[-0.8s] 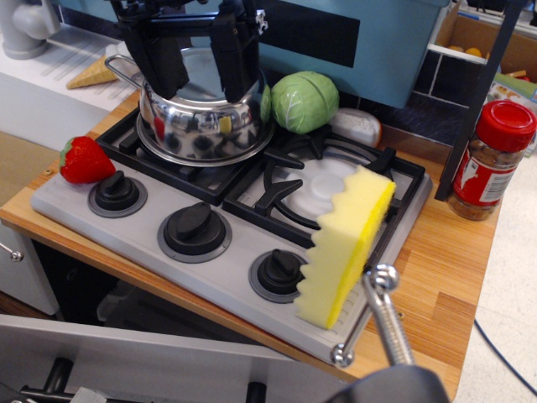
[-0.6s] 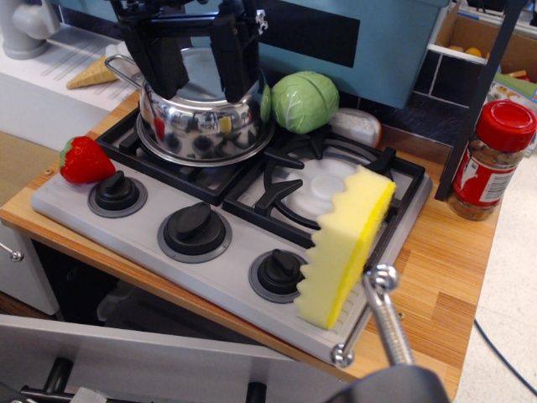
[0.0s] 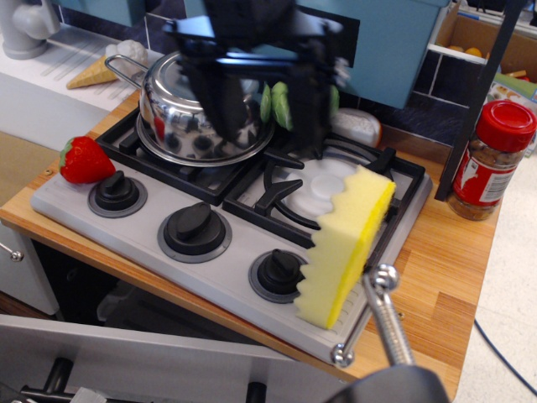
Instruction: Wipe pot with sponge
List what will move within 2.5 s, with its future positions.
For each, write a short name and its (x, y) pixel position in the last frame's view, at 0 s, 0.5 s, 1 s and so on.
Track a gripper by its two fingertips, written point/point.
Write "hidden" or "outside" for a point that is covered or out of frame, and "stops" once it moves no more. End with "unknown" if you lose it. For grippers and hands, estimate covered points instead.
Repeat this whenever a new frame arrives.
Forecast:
yellow sponge: (342, 246) (339, 243) (322, 229) (305, 214) (244, 87) (200, 16)
black robot gripper: (230, 139)/(311, 154) (275, 174)/(351, 190) (282, 172)/(343, 187) (289, 169)/(334, 184) outside outside

